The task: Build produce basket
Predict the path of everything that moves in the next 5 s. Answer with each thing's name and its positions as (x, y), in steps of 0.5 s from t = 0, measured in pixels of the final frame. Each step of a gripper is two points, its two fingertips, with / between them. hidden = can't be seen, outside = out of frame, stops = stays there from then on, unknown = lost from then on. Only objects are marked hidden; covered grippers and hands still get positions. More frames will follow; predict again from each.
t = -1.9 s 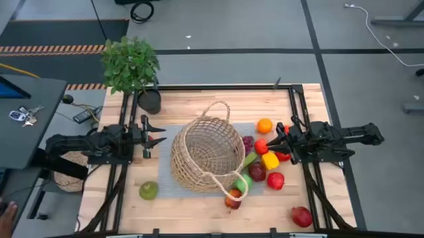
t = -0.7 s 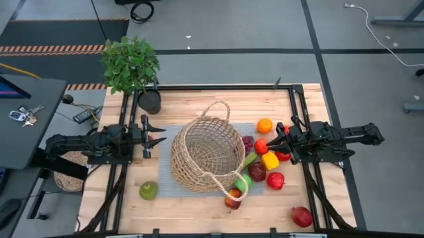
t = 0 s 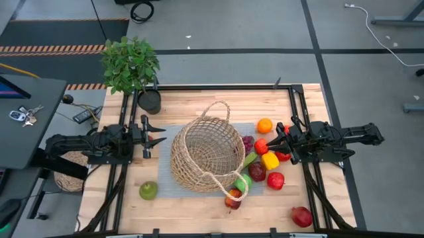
orange: (264, 126) (264, 126) (264, 126) (264, 126) (264, 126) (264, 126) (264, 126) (264, 126) (265, 126) (265, 121) (263, 109)
robot's right gripper: (267, 148)/(266, 145) (267, 143)/(266, 140) (266, 138)/(265, 135) (266, 130)/(267, 128) (258, 132)/(262, 125) (261, 129)/(270, 118) (261, 128)/(271, 118) (258, 129)/(268, 119) (260, 131)/(269, 122) (263, 128)/(271, 120) (254, 114)/(260, 104)

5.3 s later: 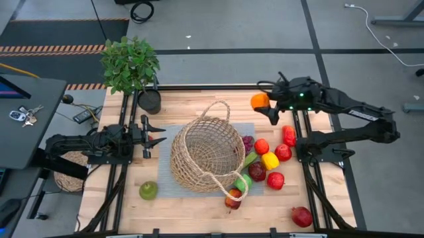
orange: (260, 102) (256, 104) (246, 113) (236, 124) (232, 141) (231, 144) (231, 142) (231, 141) (228, 144) (222, 148) (213, 149)
robot's right gripper: (254, 108)/(260, 97) (252, 112)/(253, 100) (241, 118)/(243, 104) (232, 133)/(233, 114) (231, 150)/(226, 136) (229, 153)/(226, 134) (228, 152)/(228, 136) (227, 149)/(228, 136) (225, 152)/(231, 139) (219, 156)/(225, 142) (210, 156)/(215, 140)

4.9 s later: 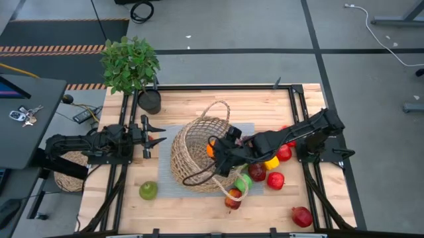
orange: (215, 149) (207, 147) (204, 151) (206, 158) (206, 160) stops
robot's right gripper: (212, 157)/(217, 141) (208, 153)/(204, 138) (208, 157)/(200, 144) (209, 166)/(201, 153) (211, 168)/(203, 152) (206, 152)/(202, 133) (224, 174)/(219, 150) (244, 189)/(240, 167) (256, 176)/(258, 158) (255, 175)/(259, 158) (254, 172)/(258, 154)

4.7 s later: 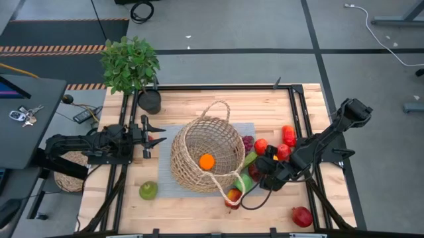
red-orange apple: (262, 146) (262, 146) (262, 146) (262, 146) (262, 146) (256, 136) (250, 130) (240, 135) (230, 139) (228, 138) (226, 138)
robot's right gripper: (253, 175)/(256, 158) (259, 164)/(264, 147) (262, 149)/(271, 136) (258, 151)/(268, 140) (257, 149)/(266, 140) (252, 140)/(259, 131) (247, 134)/(248, 120) (233, 146)/(232, 129) (229, 149)/(228, 133) (226, 139)/(224, 126) (224, 144)/(223, 132)

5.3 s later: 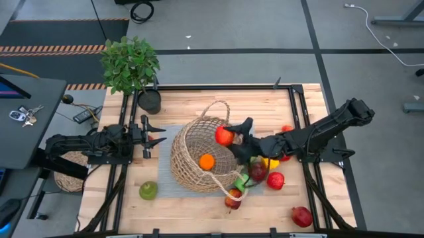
red-orange apple: (225, 136) (224, 129) (221, 131) (219, 131) (218, 147) (217, 150) (211, 149) (205, 149) (200, 148) (201, 150) (224, 152)
robot's right gripper: (221, 140)/(224, 126) (218, 135)/(225, 124) (216, 134)/(221, 126) (214, 133)/(220, 124) (217, 160)/(214, 145) (218, 155)/(217, 141) (218, 148)/(221, 134) (207, 151)/(212, 137) (200, 159)/(200, 144) (201, 158)/(202, 142) (212, 154)/(213, 137)

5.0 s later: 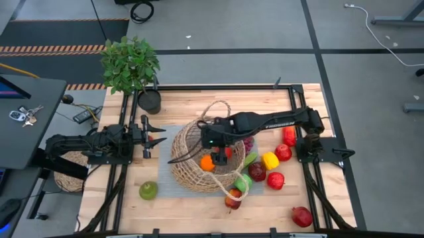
yellow bell pepper: (270, 161) (270, 161) (270, 161) (270, 161) (270, 161) (270, 161) hidden hidden hidden (256, 148) (247, 141)
robot's right gripper: (212, 154)/(213, 137) (239, 145)/(246, 128) (257, 160)/(266, 145) (264, 171)/(273, 158) (272, 171)/(278, 157) (275, 165)/(282, 152) (269, 168)/(274, 153) (267, 168)/(271, 152) (266, 167)/(270, 153) (255, 156)/(259, 140) (237, 146)/(241, 127)

